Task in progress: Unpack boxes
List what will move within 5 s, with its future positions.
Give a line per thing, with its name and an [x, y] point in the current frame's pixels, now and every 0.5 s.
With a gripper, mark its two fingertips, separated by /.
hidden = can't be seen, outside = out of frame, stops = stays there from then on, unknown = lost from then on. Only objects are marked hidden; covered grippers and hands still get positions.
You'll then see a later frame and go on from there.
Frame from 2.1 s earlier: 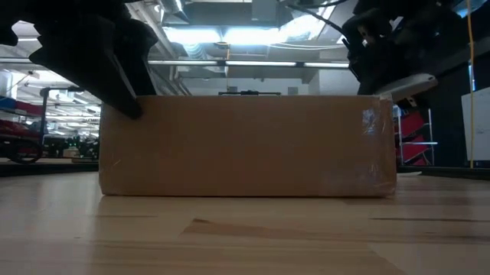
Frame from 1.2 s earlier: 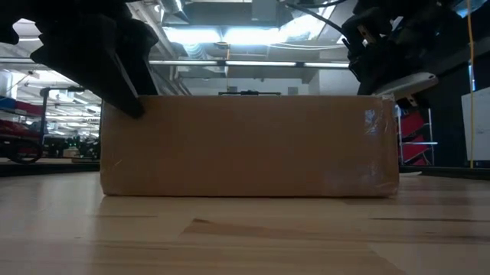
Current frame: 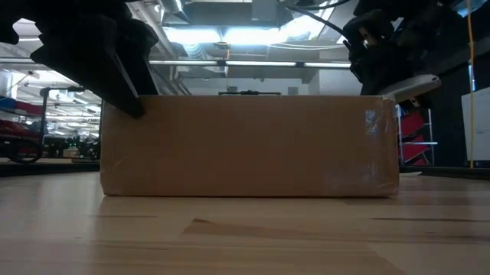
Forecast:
brown cardboard box: [250, 146] [250, 146] [250, 146] [251, 146] [254, 145] [257, 144] [260, 143] [262, 142] [261, 142] [256, 143] [251, 143]
gray utility knife: [401, 92] [404, 93] [406, 94] [414, 96] [429, 92] [445, 88] [453, 84] [462, 79] [463, 82] [456, 86] [449, 91]
left gripper: [140, 118]/[159, 112] [140, 118]/[159, 112] [141, 118]/[159, 112] [140, 117]/[159, 111] [137, 115]/[157, 109] [136, 115]/[156, 108] [134, 115]/[156, 108] [133, 115]/[156, 108] [142, 110]/[164, 103] [165, 96]/[181, 90] [188, 82]/[198, 78]
right gripper: [401, 107]/[385, 104] [404, 108]/[387, 104] [407, 109]/[389, 105] [414, 110]/[396, 105] [428, 108]/[406, 102] [442, 106]/[418, 99] [451, 103]/[426, 95] [462, 99]/[436, 92] [462, 99]/[439, 92] [453, 96]/[439, 90] [444, 92]/[439, 89]

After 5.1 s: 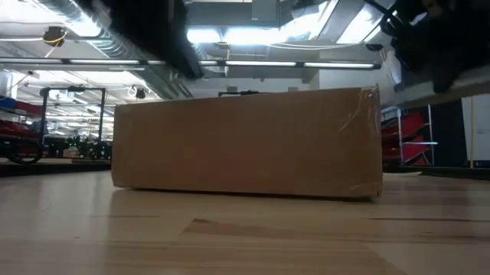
gray utility knife: [447, 92] [460, 139] [470, 176] [471, 176] [475, 176] [483, 176] [485, 176] [485, 176] [485, 176] [484, 176] [483, 142]
left gripper: [193, 79]/[201, 76] [212, 59]/[221, 51] [229, 42]/[238, 32] [230, 44]/[238, 34] [230, 44]/[237, 34] [230, 44]/[237, 34] [229, 45]/[237, 35] [228, 47]/[234, 36] [227, 48]/[233, 37] [227, 48]/[233, 37] [227, 52]/[235, 44]
right gripper: [443, 92]/[439, 89] [467, 148]/[459, 140] [487, 193]/[475, 181] [488, 193]/[477, 179] [488, 194]/[480, 172] outside outside outside outside outside outside

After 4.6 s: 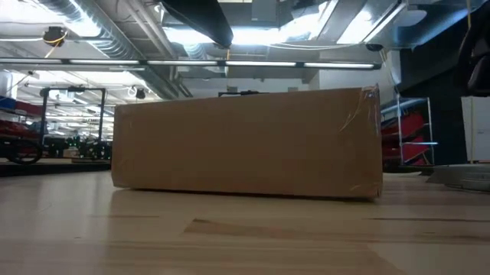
brown cardboard box: [250, 144] [250, 144] [250, 144] [250, 145] [253, 146] [262, 146] [269, 147] stops
gray utility knife: [484, 176] [482, 134] [466, 112] [450, 89] [438, 72] [440, 75] [443, 78] [441, 84] [439, 88] [435, 90] [441, 89]
left gripper: [227, 48]/[233, 37] [227, 53]/[236, 46] [239, 72]/[249, 66] [251, 91]/[263, 87] [263, 106]/[276, 103] [268, 107]/[278, 104] stops
right gripper: outside outside outside outside [440, 85]/[413, 75] [442, 88]/[416, 78] [443, 92]/[418, 81] [443, 96]/[417, 86] [440, 99]/[415, 89] stops

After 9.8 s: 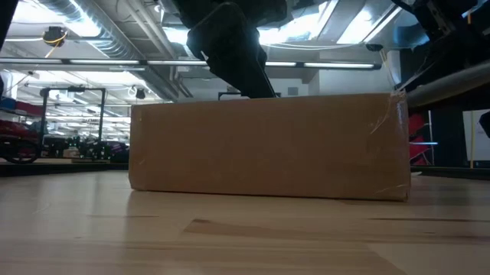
brown cardboard box: [271, 147] [273, 146] [275, 146] [277, 146] [278, 145] stops
gray utility knife: [449, 87] [452, 86] [455, 86] [458, 85] [460, 84] [463, 83] [465, 82] [464, 76] [455, 45] [443, 26] [441, 59]
right gripper: [450, 102]/[422, 90] [453, 101]/[423, 90] [456, 100]/[425, 89] [458, 99]/[425, 89] [461, 99]/[426, 88] [463, 98]/[426, 88] [465, 95]/[429, 85] [469, 88]/[445, 73] [457, 49]/[446, 53] [430, 29]/[428, 39] [431, 70]/[421, 68]

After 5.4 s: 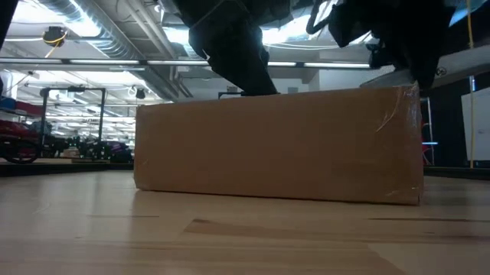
brown cardboard box: [281, 146] [284, 146] [287, 146] [288, 146] [289, 146] [291, 146] [292, 146] stops
gray utility knife: [433, 73] [433, 74] [434, 76] [436, 79] [439, 79] [448, 77] [456, 76] [469, 79] [466, 60] [454, 62] [442, 65]
left gripper: [270, 105]/[281, 102] [273, 105]/[283, 102] [276, 105]/[286, 102] [277, 105]/[287, 102] [278, 105]/[288, 102] [280, 105]/[290, 102] [282, 105]/[291, 102] [283, 105]/[292, 102] [282, 105]/[292, 102] [279, 104]/[290, 101] [277, 103]/[289, 100]
right gripper: [425, 89]/[413, 82] [427, 90]/[413, 83] [428, 91]/[413, 85] [430, 95]/[415, 87] [434, 96]/[419, 88] [444, 93]/[427, 86] [454, 90]/[436, 85] [479, 89]/[454, 86] [459, 74]/[451, 70] [453, 73]/[440, 69] [446, 73]/[430, 68]

